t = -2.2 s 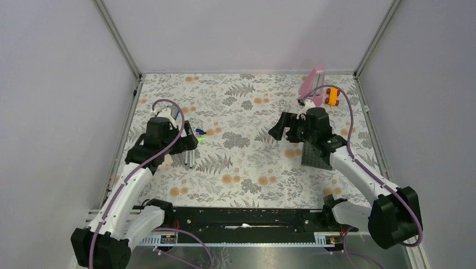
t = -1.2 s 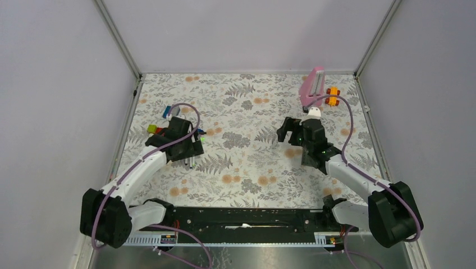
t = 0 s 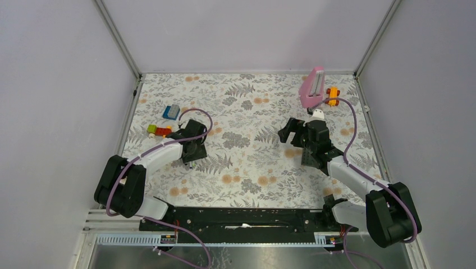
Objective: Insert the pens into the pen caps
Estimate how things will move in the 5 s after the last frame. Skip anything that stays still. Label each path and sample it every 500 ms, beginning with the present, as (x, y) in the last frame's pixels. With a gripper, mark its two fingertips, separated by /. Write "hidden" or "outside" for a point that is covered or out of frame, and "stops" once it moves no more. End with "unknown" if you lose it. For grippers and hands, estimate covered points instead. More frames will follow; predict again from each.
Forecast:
white pen with green tip: (193, 155) (193, 155) (193, 155) (195, 155) (213, 150) (230, 145) (232, 144) (233, 144) (232, 144) (230, 145) (229, 148)
robot's left gripper: (192, 159)/(202, 156) (190, 159)/(203, 155) (192, 160)/(200, 158) (199, 158)/(200, 158) (217, 160)/(218, 159) (231, 146)/(231, 146) (233, 146)/(233, 146) (233, 146)/(233, 146) (233, 147)/(233, 147) (231, 147)/(231, 147) (227, 148)/(230, 145)
robot's right gripper: (279, 132)/(296, 135) (279, 132)/(296, 135) (279, 132)/(296, 135) (279, 132)/(296, 135) (273, 138)/(287, 139) (250, 153)/(255, 150) (236, 157)/(238, 154) (231, 156)/(233, 155) (229, 154)/(231, 153) (228, 153)/(228, 153) (227, 156)/(227, 156)

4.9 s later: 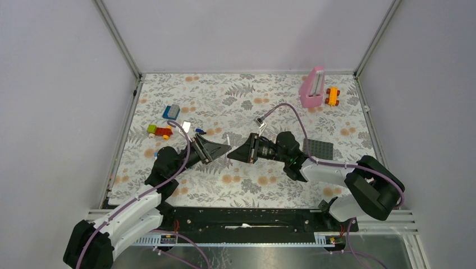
robot's left gripper: (228, 147)/(230, 146) (228, 148)/(230, 146) (227, 145)/(227, 145) (224, 143)/(225, 143) (223, 143)/(223, 143) (222, 142)/(222, 142) (222, 143)/(222, 143) (222, 143)/(222, 143) (223, 144)/(223, 144) (202, 141)/(215, 136) (194, 147)/(212, 139)
robot's right gripper: (227, 155)/(228, 155) (226, 161)/(227, 161) (225, 163)/(229, 160) (222, 153)/(224, 151) (221, 152)/(222, 151) (220, 153)/(221, 152) (219, 153)/(220, 153) (219, 153)/(219, 153) (218, 154)/(219, 153) (233, 148)/(234, 147) (263, 144)/(264, 143)

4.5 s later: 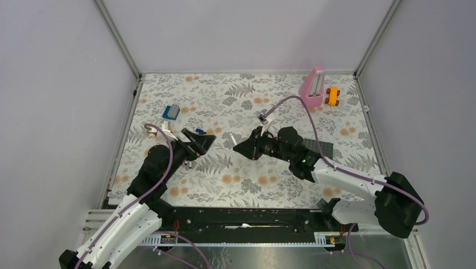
robot's left gripper: (202, 142)/(215, 136) (194, 147)/(212, 139) (191, 145)/(207, 140) (192, 144)/(205, 140) (194, 141)/(204, 138) (199, 139)/(205, 138) (231, 147)/(237, 149) (236, 151)/(243, 156) (229, 145)/(248, 154) (231, 155)/(248, 152) (237, 159)/(250, 155)
robot's right gripper: (234, 148)/(235, 147) (263, 144)/(265, 143) (267, 144)/(269, 143) stops

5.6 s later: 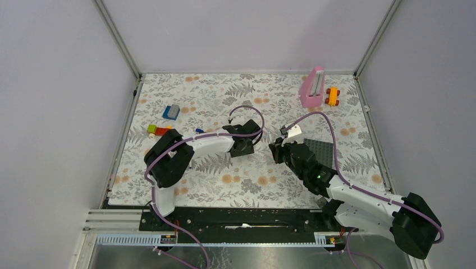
robot's left gripper: (238, 153)/(248, 151) (239, 152)/(242, 152) (228, 162)/(231, 162) (213, 163)/(234, 162) (210, 160)/(230, 157) (206, 156)/(226, 152) (217, 162)/(235, 161) (222, 166)/(232, 165) (228, 165)/(229, 165) (222, 161)/(223, 161) (219, 148)/(220, 148)

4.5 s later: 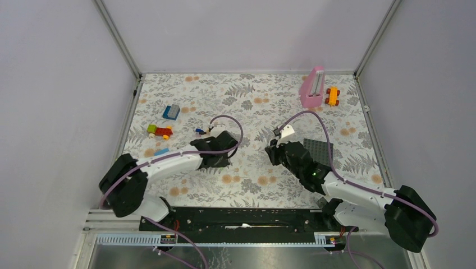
robot's left gripper: (222, 162)/(223, 162) (220, 149)/(221, 148) (220, 130)/(221, 130) (229, 128)/(229, 128) (231, 129)/(232, 130) stops
robot's right gripper: (266, 148)/(268, 147) (265, 147)/(267, 146) (250, 148)/(252, 147) (240, 154)/(241, 153) (237, 158)/(238, 156) (237, 157)/(238, 156) (237, 155)/(238, 154) (237, 154)/(238, 153) stops

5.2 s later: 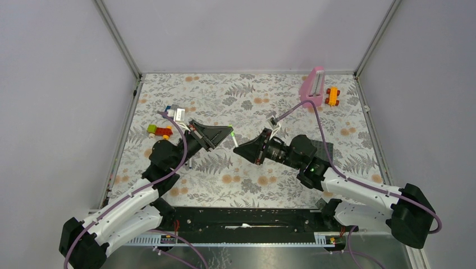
white pen with green tip: (237, 145) (235, 143) (234, 141) (233, 141) hidden hidden (234, 135) (236, 138) (238, 141) (239, 143) (243, 131)
green pen cap: (232, 132) (231, 131) (230, 129) (229, 128) hidden hidden (232, 122) (233, 124) (232, 128) (231, 129) (238, 119)
robot's left gripper: (232, 127)/(232, 128) (231, 126)/(231, 126) (230, 124)/(230, 125) (229, 124)/(229, 124) (228, 121)/(229, 121) (229, 120)/(230, 120) (232, 120)/(233, 120) (235, 122)/(235, 123) (234, 127)/(234, 127) (233, 128)/(233, 129) (229, 143)/(237, 147)
robot's right gripper: (234, 149)/(234, 148) (233, 147)/(233, 146) (232, 144)/(233, 143) (230, 143)/(232, 142) (231, 138)/(232, 137) (232, 137)/(234, 136) (231, 138)/(232, 137) (233, 142)/(233, 141) (235, 146)/(235, 145) (236, 146)/(236, 145) (240, 136)/(241, 135)

